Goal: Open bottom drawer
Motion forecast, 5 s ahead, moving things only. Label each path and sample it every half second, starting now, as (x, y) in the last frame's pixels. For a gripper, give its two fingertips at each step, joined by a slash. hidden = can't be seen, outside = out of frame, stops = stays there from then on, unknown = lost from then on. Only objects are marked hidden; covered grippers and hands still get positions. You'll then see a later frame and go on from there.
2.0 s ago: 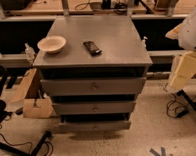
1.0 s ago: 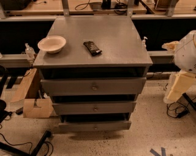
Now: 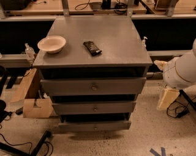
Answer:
robot gripper with yellow fingers: (154, 62)/(160, 109) (144, 77)/(148, 120) (136, 94)/(140, 133) (132, 99)/(135, 136) (131, 99)/(134, 135) (126, 106)/(129, 139) (123, 110)/(126, 140) (120, 113)/(123, 142) (117, 116)/(120, 143) (117, 118)/(119, 142) (116, 119)/(118, 142)

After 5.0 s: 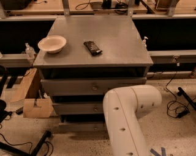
robot gripper with yellow fingers: (116, 119)/(118, 142) (116, 121)/(117, 140) (115, 122)/(117, 137) (116, 126)/(117, 136) (116, 129)/(118, 138) stops

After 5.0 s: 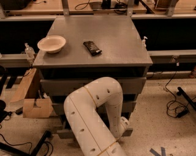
robot gripper with yellow fingers: (116, 128)/(117, 140) (116, 129)/(117, 139) (116, 129)/(117, 139) (116, 129)/(117, 139) (116, 129)/(117, 139) (116, 129)/(117, 139) (116, 129)/(117, 139) (116, 127)/(118, 144) (116, 126)/(117, 145) stops

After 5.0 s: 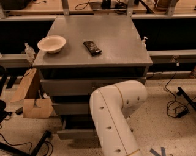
robot gripper with yellow fingers: (116, 125)/(117, 146) (116, 128)/(117, 143) (116, 130)/(117, 142) (116, 132)/(117, 141) (116, 132)/(117, 142) (116, 132)/(117, 142) (116, 132)/(117, 142) (116, 132)/(117, 142) (116, 132)/(117, 142) (116, 130)/(117, 144) (116, 130)/(117, 145)

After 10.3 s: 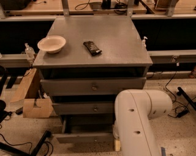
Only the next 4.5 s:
robot gripper with yellow fingers: (114, 126)/(117, 151) (113, 125)/(117, 150) (113, 128)/(116, 149) (113, 131)/(114, 148) (114, 133)/(114, 145) stops

